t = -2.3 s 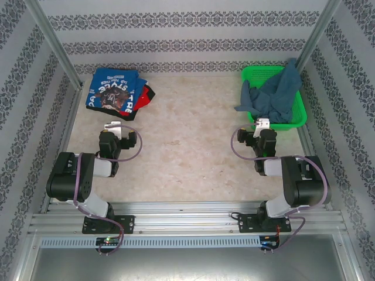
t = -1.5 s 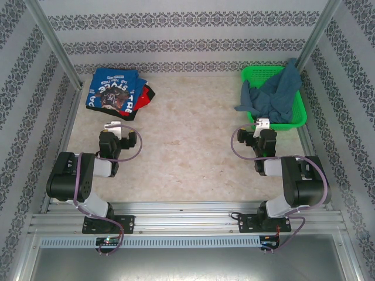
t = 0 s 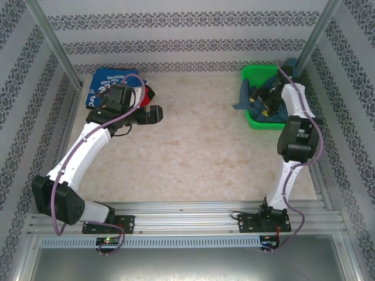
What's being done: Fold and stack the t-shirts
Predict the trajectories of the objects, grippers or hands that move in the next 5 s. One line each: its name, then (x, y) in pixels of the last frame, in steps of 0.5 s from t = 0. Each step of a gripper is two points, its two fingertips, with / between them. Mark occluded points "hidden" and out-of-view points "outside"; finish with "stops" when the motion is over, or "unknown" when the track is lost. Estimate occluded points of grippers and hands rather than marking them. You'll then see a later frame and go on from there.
slate blue t-shirt: (271, 98) (272, 97) (268, 90) (248, 70) (208, 81) (171, 136) (172, 148) (173, 155) stops
robot's left gripper: (140, 115)/(160, 114) (140, 116)/(160, 114) (139, 115)/(159, 114) (143, 84)/(162, 81) (107, 48)/(127, 42) (108, 69)/(128, 65) (135, 116)/(153, 116) (162, 130)/(179, 134) (175, 150)/(188, 145) (181, 160)/(197, 166) (194, 171)/(201, 183)
robot's right gripper: (252, 101)/(262, 112) (249, 110)/(254, 118) (261, 85)/(262, 85) (240, 5)/(241, 5) outside (191, 65)/(191, 65) (205, 138)/(206, 138) (216, 151)/(217, 151) (208, 153)/(208, 154) (223, 157)/(234, 170) (229, 155)/(243, 168)

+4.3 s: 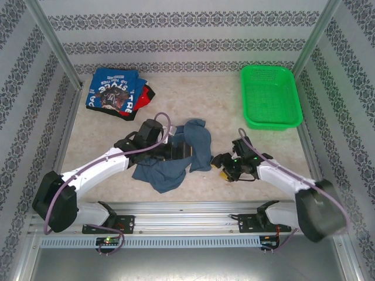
slate blue t-shirt: (172, 156) (172, 156) (172, 156) (172, 156) (172, 155) (169, 149) (164, 143) (161, 146) (159, 150) (160, 151) (172, 146)
robot's left gripper: (176, 155)/(191, 153) (189, 169)/(199, 180) (192, 170)/(198, 182) (191, 168)/(196, 176) (196, 170)/(196, 170) (200, 88)/(200, 88) (134, 71)/(134, 71) (116, 99)/(117, 99) (100, 114)/(101, 114) (97, 118)/(97, 118) (94, 114)/(95, 114)
robot's right gripper: (212, 165)/(220, 174) (230, 157)/(244, 171) (228, 157)/(242, 169) (228, 157)/(241, 170) (226, 157)/(239, 170) (219, 158)/(232, 171) (203, 165)/(216, 173) (189, 145)/(197, 150) (184, 148)/(191, 152) (194, 145)/(194, 145) (211, 127)/(212, 127)

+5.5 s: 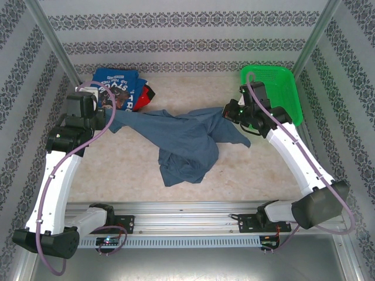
slate blue t-shirt: (181, 139) (177, 148) (177, 152) (177, 152) (177, 152) (177, 151) (179, 148) (180, 145) (180, 129) (179, 109) (193, 105)
robot's left gripper: (92, 112)/(92, 112) (94, 121)/(94, 121) (97, 123)/(97, 123) (101, 122)/(101, 122) (101, 122)/(101, 122) (101, 122)/(101, 122) (100, 120)/(100, 120) (94, 110)/(95, 110) (85, 92)/(85, 92) (64, 64)/(65, 64) (79, 70)/(79, 70)
robot's right gripper: (225, 112)/(225, 112) (205, 137)/(205, 137) (208, 141)/(221, 144) (220, 171)/(229, 177) (219, 166)/(226, 172) (220, 168)/(222, 170) (234, 140)/(235, 140) (244, 118)/(244, 118) (261, 82)/(261, 82) (293, 64)/(293, 65) (301, 50)/(301, 50)

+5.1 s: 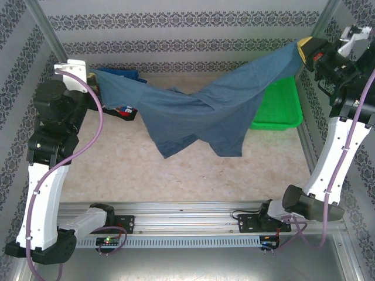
slate blue t-shirt: (197, 105) (219, 101) (182, 120) (174, 121) (175, 122) (175, 127) (173, 127) (172, 127) (172, 127) (172, 128) (168, 124)
robot's left gripper: (90, 74)/(90, 74) (126, 77)/(126, 77) (94, 95)/(94, 95) (90, 89)/(91, 89) (110, 91)/(110, 91) (114, 83)/(114, 83) (107, 88)/(107, 88) (106, 89)/(106, 89) (104, 91)/(104, 91) (104, 93)/(104, 93) (100, 89)/(100, 89)
robot's right gripper: (299, 43)/(299, 44) (284, 21)/(284, 22) (202, 51)/(202, 52) (197, 51)/(197, 52) (201, 56)/(203, 58) (183, 76)/(196, 82) (161, 156)/(173, 159) (150, 153)/(160, 154) (151, 157)/(160, 157) (161, 153)/(161, 153) (196, 136)/(196, 136)

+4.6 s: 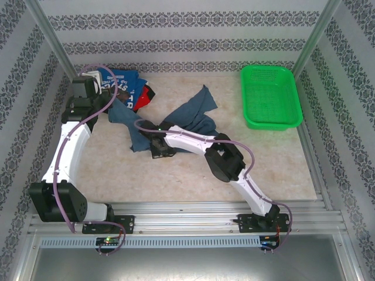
slate blue t-shirt: (172, 128) (168, 124) (175, 116) (182, 109) (190, 102) (185, 76) (170, 70) (169, 96) (185, 120) (192, 125) (193, 123)
robot's left gripper: (103, 94)/(103, 94) (98, 86)/(98, 86) (85, 73)/(85, 73) (50, 26)/(51, 25) (67, 2)/(67, 2) outside outside (30, 2)/(30, 2) (80, 25)/(81, 26) (120, 66)/(120, 66) (130, 62)/(130, 62)
robot's right gripper: (164, 154)/(164, 154) (211, 131)/(211, 131) (280, 103)/(281, 104) (299, 63)/(299, 63) (299, 48)/(300, 48) (296, 30)/(297, 31) (309, 42)/(310, 42) (308, 59)/(308, 59) (291, 81)/(291, 81) (264, 93)/(264, 93) (258, 84)/(258, 84)

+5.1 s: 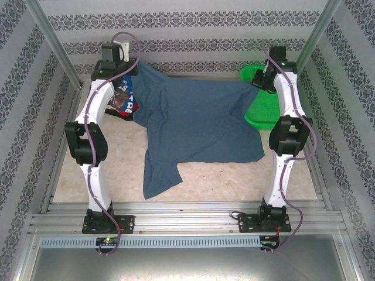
slate blue t-shirt: (193, 122) (177, 98) (170, 109) (154, 115) (150, 134) (165, 142) (179, 144) (182, 144) (187, 140) (194, 135) (196, 133)
robot's left gripper: (134, 63)/(134, 63) (92, 32)/(92, 32) (64, 39)/(64, 39) (11, 43)/(11, 43) (18, 37)/(18, 37) (75, 49)/(75, 49) (108, 69)/(108, 69) (122, 74)/(122, 74) (129, 66)/(129, 66) (136, 66)/(136, 66) (143, 70)/(143, 70)
robot's right gripper: (258, 85)/(258, 85) (277, 70)/(278, 70) (284, 81)/(284, 81) (286, 88)/(287, 89) (277, 105)/(277, 105) (268, 109)/(268, 110) (261, 113)/(261, 114) (254, 107)/(255, 107) (261, 96)/(262, 96) (266, 93)/(266, 93) (265, 101)/(266, 101)

